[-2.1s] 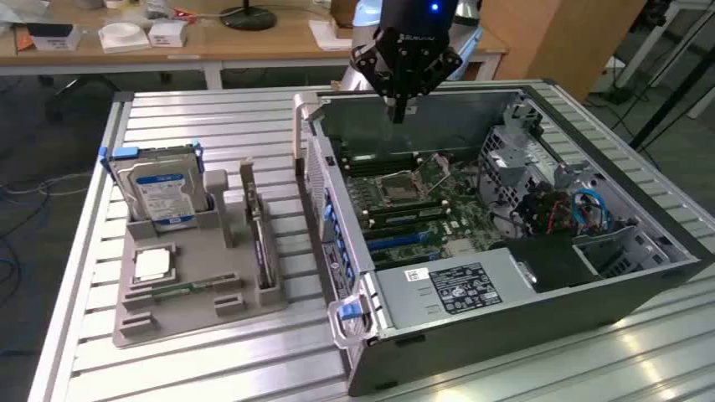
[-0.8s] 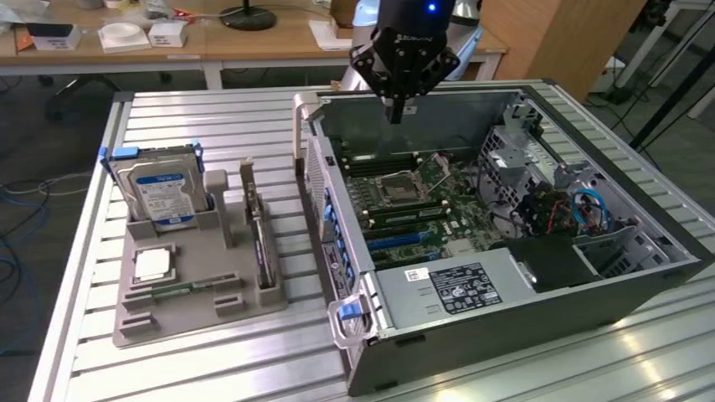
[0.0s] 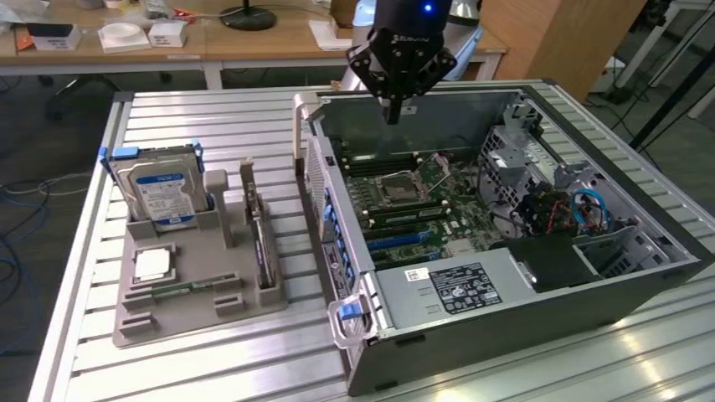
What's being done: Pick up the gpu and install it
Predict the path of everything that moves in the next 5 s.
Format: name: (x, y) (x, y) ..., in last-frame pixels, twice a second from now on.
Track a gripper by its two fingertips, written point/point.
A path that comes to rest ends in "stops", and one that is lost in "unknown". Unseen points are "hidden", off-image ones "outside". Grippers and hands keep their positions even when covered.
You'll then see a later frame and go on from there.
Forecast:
gripper: (389, 121)/(389, 121) (387, 121)/(387, 121) (386, 122)/(386, 122) (384, 122)/(384, 122) (382, 122)/(382, 122) (380, 123)/(380, 123) (378, 123)/(378, 123) (376, 123)/(376, 124) (374, 124)/(374, 124) stops

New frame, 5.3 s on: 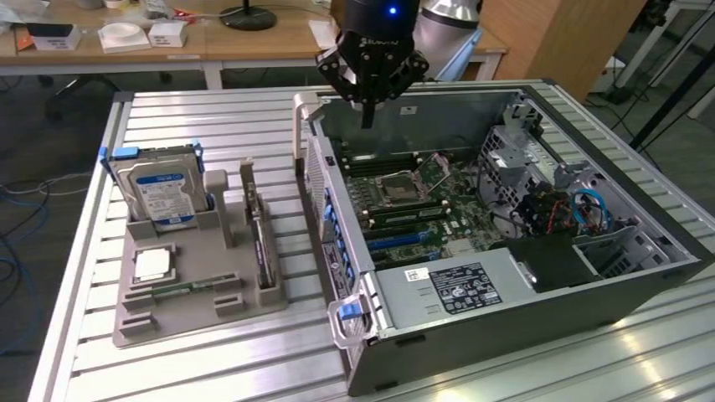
gripper: (365, 125)/(364, 125) (356, 126)/(356, 126) (349, 127)/(349, 127) (342, 128)/(342, 128) (336, 128)/(335, 128) (329, 129)/(328, 129) (322, 130)/(322, 130) (315, 131)/(315, 131) (308, 132)/(308, 132) (302, 132)/(301, 132) (295, 133)/(295, 133)

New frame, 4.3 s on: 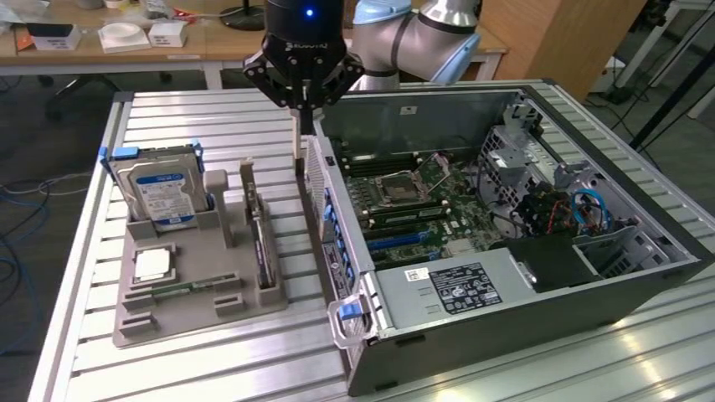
gripper: (304, 132)/(304, 132) (298, 133)/(297, 133) (291, 133)/(291, 133) (285, 134)/(284, 134) (278, 135)/(278, 135) (272, 136)/(271, 136) (265, 136)/(265, 136) (259, 137)/(258, 137) (257, 137)/(257, 137) (252, 138)/(252, 138) (251, 138)/(251, 138)

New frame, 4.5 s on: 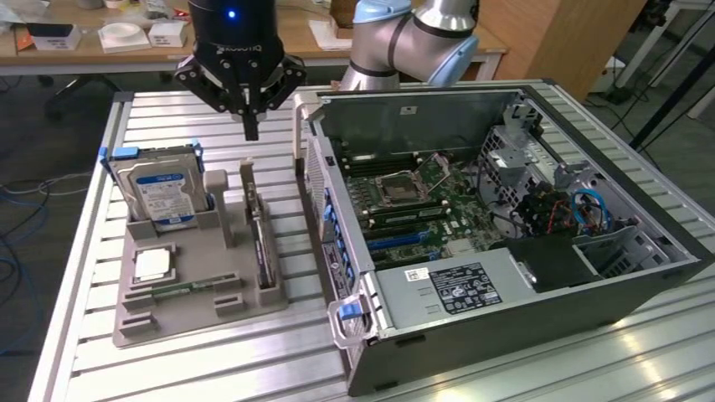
gripper: (252, 138)/(252, 138) (251, 138)/(251, 138) (251, 138)/(251, 138) (251, 138)/(251, 138) (258, 138)/(245, 138) (267, 136)/(234, 138) stops

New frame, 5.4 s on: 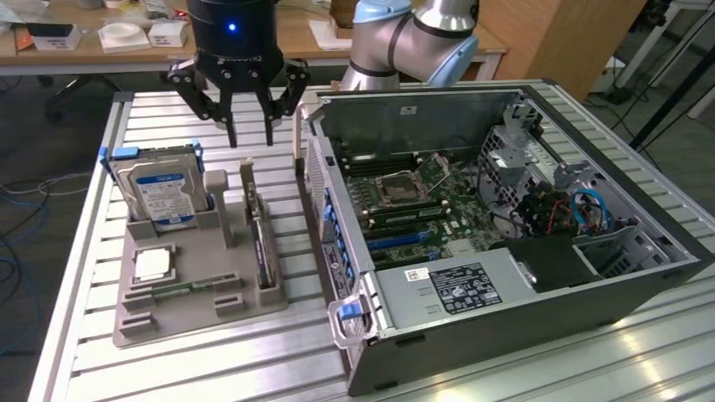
gripper: (268, 143)/(235, 144) (268, 145)/(236, 146) (268, 147)/(236, 149) (268, 150)/(236, 152) (269, 154)/(237, 155) (269, 157)/(237, 159) (270, 163)/(238, 165) (270, 167)/(239, 169) (270, 170)/(239, 172) (271, 174)/(240, 176) (271, 178)/(240, 180)

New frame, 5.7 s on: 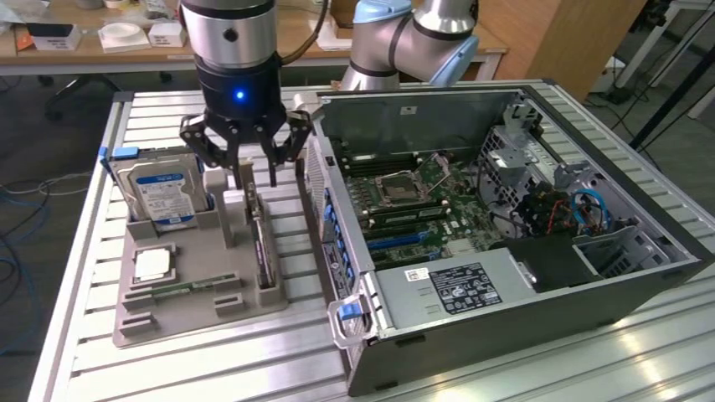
gripper: (272, 184)/(241, 186) (272, 188)/(242, 190) (272, 191)/(242, 193) (272, 194)/(243, 196) (272, 197)/(243, 200) (273, 203)/(244, 205) (273, 208)/(244, 210) (273, 213)/(243, 215) (273, 217)/(243, 220) (272, 221)/(243, 224) (272, 226)/(243, 229)

